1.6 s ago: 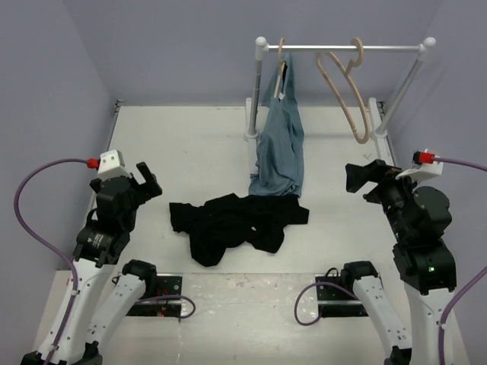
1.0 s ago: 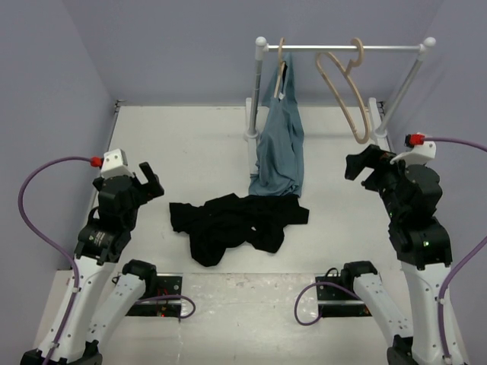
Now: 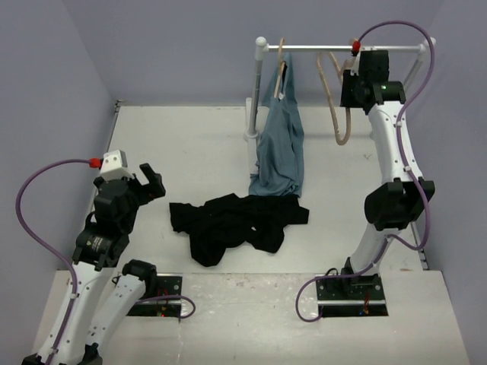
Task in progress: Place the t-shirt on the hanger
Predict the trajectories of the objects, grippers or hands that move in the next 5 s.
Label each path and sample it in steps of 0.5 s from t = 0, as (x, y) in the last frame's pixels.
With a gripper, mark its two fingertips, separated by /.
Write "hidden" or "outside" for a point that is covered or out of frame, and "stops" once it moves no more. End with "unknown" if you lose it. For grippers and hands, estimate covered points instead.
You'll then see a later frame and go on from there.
beige plastic hanger: (338, 90) (342, 87) (345, 84) (349, 113) (353, 143) (344, 147) (333, 151) (330, 152) (327, 154) (325, 155) (322, 157)
robot's left gripper: (130, 183)/(159, 175) (130, 183)/(159, 175) (131, 183)/(160, 175) (143, 186)/(171, 178) (198, 225)/(222, 227) (213, 225)/(213, 225) (168, 228)/(191, 216) (206, 236)/(224, 240) (205, 238)/(214, 242) (201, 232)/(207, 234) (206, 221)/(206, 221)
robot's right gripper: (344, 102)/(352, 102) (339, 113)/(340, 113) (343, 106)/(344, 106) (346, 152)/(347, 152) (349, 174)/(350, 174) (336, 181)/(337, 180) (334, 179)/(335, 179) (330, 179)/(331, 179) (329, 180)/(329, 180) stops

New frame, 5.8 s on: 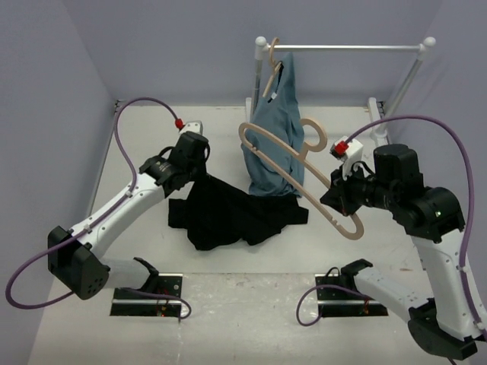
beige plastic hanger: (302, 175) (279, 207) (271, 208) (264, 208) (272, 200) (299, 174) (312, 156) (305, 157) (297, 163) (286, 173) (276, 183)
black t-shirt: (231, 213) (230, 212) (229, 213) (228, 214) (227, 221) (227, 225) (227, 225) (227, 225) (227, 223) (227, 219) (227, 214)
robot's left gripper: (202, 171)/(202, 171) (208, 171)/(208, 171) (207, 176)/(207, 176) (205, 171)/(205, 171) (204, 160)/(204, 160) (170, 206)/(197, 206) (188, 258)/(211, 267) (175, 248)/(192, 249) (185, 254)/(199, 255) (187, 253)/(187, 253) (192, 179)/(192, 179)
robot's right gripper: (322, 199)/(323, 198) (303, 224)/(304, 224) (298, 216)/(299, 216) (288, 225)/(288, 224) (284, 225)/(284, 224) (323, 194)/(324, 193) (326, 182)/(327, 182) (317, 185)/(318, 184) (315, 185)/(316, 184) (311, 187)/(312, 186) (303, 204)/(303, 203)

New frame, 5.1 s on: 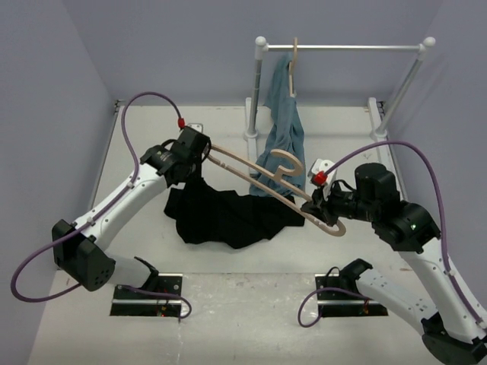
beige plastic hanger: (274, 185) (265, 196) (260, 195) (251, 198) (238, 177) (229, 163) (223, 164) (231, 155) (227, 158) (232, 154) (233, 154)
black t-shirt: (227, 214) (224, 208) (223, 207) (222, 205) (220, 192) (189, 170) (193, 177) (203, 163) (201, 164) (203, 158) (208, 157)
robot's left gripper: (192, 176)/(192, 176) (191, 165)/(191, 165) (193, 167)/(193, 167) (196, 163)/(196, 163) (201, 144)/(201, 144) (224, 128)/(224, 128) (230, 147)/(230, 147) (219, 146)/(219, 146) (231, 150)/(231, 150) (203, 126)/(224, 132) (193, 145)/(218, 150)
robot's right gripper: (301, 207)/(302, 207) (292, 217)/(292, 216) (286, 210)/(287, 210) (279, 215)/(279, 214) (261, 193)/(262, 192) (252, 182)/(252, 181) (247, 191)/(247, 190) (248, 180)/(249, 180) (238, 180)/(239, 179) (245, 184)/(245, 183) (247, 184)/(248, 183)

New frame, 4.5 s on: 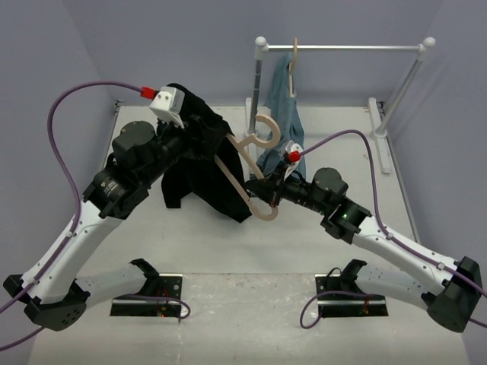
beige plastic hanger: (232, 154) (233, 154) (233, 146) (233, 141) (235, 152) (251, 154) (260, 172) (264, 179) (260, 171) (261, 172) (263, 179)
black t-shirt: (203, 158) (208, 157) (210, 154) (213, 151) (216, 163) (221, 163) (224, 179) (223, 188) (223, 184) (222, 186) (219, 191)
robot's left gripper: (203, 126)/(224, 132) (193, 145)/(218, 150) (220, 149)/(220, 149) (231, 152)/(231, 152) (220, 146)/(225, 147) (200, 127)/(228, 138) (231, 128)/(242, 160) (241, 164)/(242, 178) (234, 150)/(239, 184) (233, 141)/(238, 174) (240, 170)/(240, 171)
robot's right gripper: (245, 183)/(245, 183) (247, 184)/(248, 183) (247, 169)/(248, 168) (248, 169)/(248, 169) (246, 175)/(247, 174) (271, 172)/(272, 172) (286, 186)/(287, 185) stops

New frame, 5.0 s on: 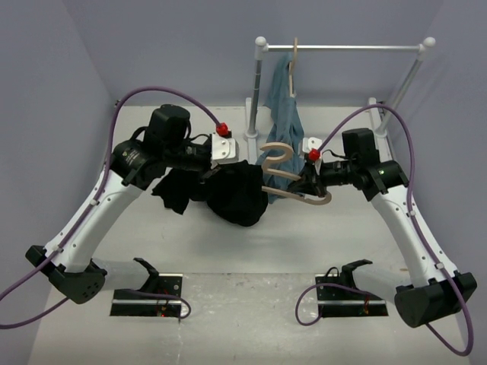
beige plastic hanger: (263, 179) (248, 170) (241, 163) (243, 160) (240, 158) (232, 168) (237, 171) (241, 175) (246, 178) (256, 187) (268, 198)
black t-shirt: (219, 191) (214, 192) (208, 192) (209, 192) (212, 195) (223, 197) (228, 196) (232, 196) (237, 196) (242, 200) (247, 207)
robot's left gripper: (240, 170)/(240, 171) (230, 176)/(231, 177) (217, 175)/(217, 176) (224, 176)/(225, 177) (221, 170)/(222, 171) (211, 176)/(211, 176) (207, 191)/(207, 192) (219, 195)/(219, 196) (225, 187)/(225, 187) (232, 196)/(233, 197) (242, 203)/(242, 204)
robot's right gripper: (288, 188)/(288, 187) (299, 168)/(323, 155) (254, 199)/(264, 197) (224, 185)/(238, 184) (240, 174)/(251, 176) (285, 166)/(285, 166) (302, 158)/(302, 158) (301, 153)/(302, 153) (312, 160)/(323, 157) (284, 170)/(289, 158) (267, 177)/(267, 176)

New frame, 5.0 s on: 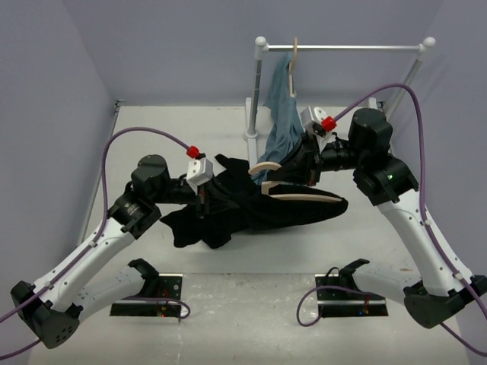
beige plastic hanger: (268, 198) (277, 187) (283, 183) (288, 177) (292, 176) (295, 175) (287, 179) (281, 188) (276, 192) (275, 191) (269, 185)
black t-shirt: (247, 207) (253, 202) (259, 198) (256, 191) (249, 189) (242, 187) (255, 198) (257, 207) (249, 211) (249, 210) (247, 207)
robot's left gripper: (242, 202)/(242, 203) (186, 164)/(208, 189) (191, 171)/(213, 183) (173, 165)/(173, 165) (150, 166)/(150, 166) (147, 157)/(147, 157) (177, 135)/(201, 142) (267, 142)/(270, 170) (289, 172)/(287, 177) (289, 174)/(289, 175) (278, 168)/(278, 168)
robot's right gripper: (267, 176)/(267, 175) (284, 158)/(285, 157) (296, 151)/(296, 150) (303, 140)/(304, 139) (310, 149)/(311, 149) (322, 157)/(323, 156) (312, 153)/(313, 153) (297, 164)/(297, 163) (291, 165)/(291, 164) (291, 173)/(294, 160) (293, 191)/(294, 177)

